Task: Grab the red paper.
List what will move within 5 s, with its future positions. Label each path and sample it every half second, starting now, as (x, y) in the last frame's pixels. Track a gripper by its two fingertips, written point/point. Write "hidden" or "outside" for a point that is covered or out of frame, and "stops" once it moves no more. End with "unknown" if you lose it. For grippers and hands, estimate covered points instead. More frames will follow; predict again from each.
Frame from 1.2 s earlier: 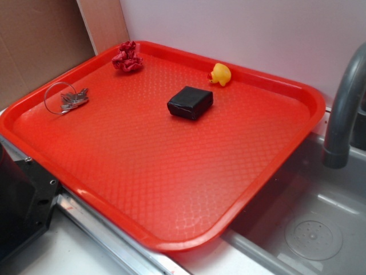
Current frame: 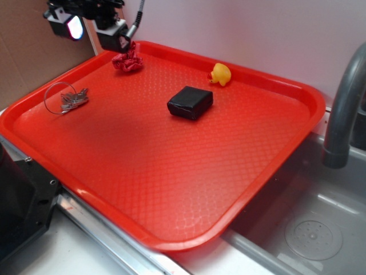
crumpled red paper: (128, 57) (128, 57) (128, 57) (128, 57) (128, 57) (128, 57) (128, 57) (130, 58) (130, 58) (124, 48) (113, 30)
robot's right gripper: (78, 39)/(115, 48) (94, 43)/(129, 47) (94, 39)/(124, 47) (102, 41)/(130, 49) (103, 40)/(130, 49) (109, 50)/(135, 60) (122, 63)/(147, 74) (127, 62)/(150, 73) (129, 64)/(144, 71) (129, 64)/(143, 71) (122, 60)/(137, 67)

